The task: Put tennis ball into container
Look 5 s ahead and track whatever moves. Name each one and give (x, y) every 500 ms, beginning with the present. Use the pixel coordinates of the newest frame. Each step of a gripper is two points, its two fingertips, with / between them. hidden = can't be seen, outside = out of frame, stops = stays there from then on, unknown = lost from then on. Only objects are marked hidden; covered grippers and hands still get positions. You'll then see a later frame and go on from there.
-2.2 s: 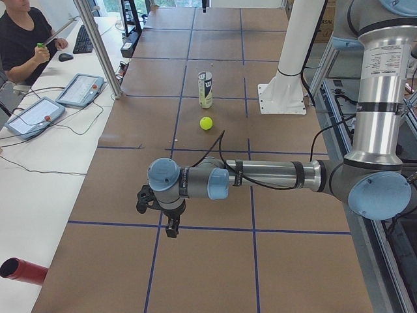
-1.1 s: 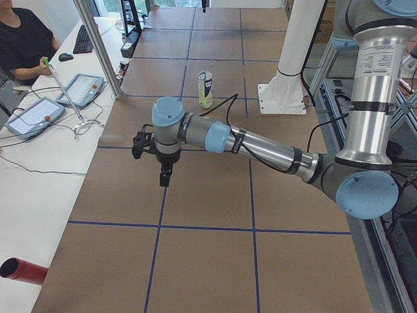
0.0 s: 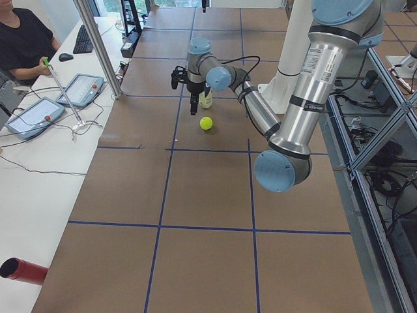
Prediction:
yellow tennis ball: (206, 123) (206, 123) (206, 123) (206, 123) (206, 123) (206, 123) (202, 108) (198, 90) (198, 80) (200, 74) (202, 67)
left gripper: (194, 115)/(195, 109) (198, 118)/(200, 111) (201, 122)/(202, 115) (204, 126)/(205, 119) (206, 129)/(206, 122) (205, 130)/(205, 123) (201, 114)/(202, 107) (197, 96)/(198, 90) (197, 86)/(198, 80) (199, 80)/(200, 74) (201, 73)/(202, 67)

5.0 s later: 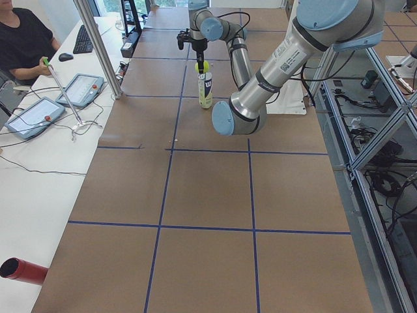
yellow tennis ball: (202, 67) (204, 68) (205, 76) hidden hidden hidden hidden hidden (205, 79) stops
left gripper: (201, 73)/(202, 67) (203, 74)/(204, 68) (204, 74)/(204, 68) (192, 87)/(194, 80) (171, 111)/(176, 103) (150, 134)/(158, 125) (154, 172)/(161, 163) (162, 213)/(167, 203) (170, 246)/(173, 237) (175, 241)/(177, 231) (176, 239)/(178, 230)

